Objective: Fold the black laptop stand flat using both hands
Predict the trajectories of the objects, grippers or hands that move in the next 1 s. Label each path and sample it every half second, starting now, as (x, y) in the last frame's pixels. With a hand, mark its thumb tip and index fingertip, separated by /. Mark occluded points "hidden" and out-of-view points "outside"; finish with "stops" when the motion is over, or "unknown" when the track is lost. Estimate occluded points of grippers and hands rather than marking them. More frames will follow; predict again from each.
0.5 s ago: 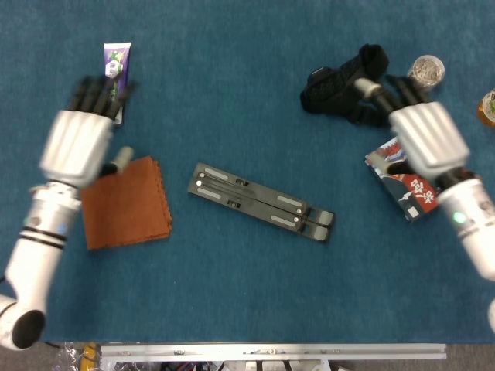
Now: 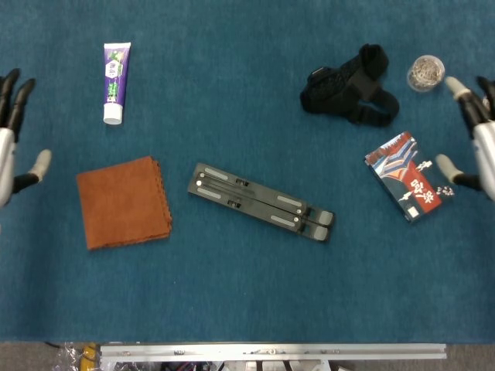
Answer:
left robot hand: (46, 152)/(33, 80) (9, 171)/(4, 97) (0, 179)/(0, 105)
right robot hand: (439, 157)/(448, 79) (479, 166)/(489, 89) (487, 168)/(493, 92)

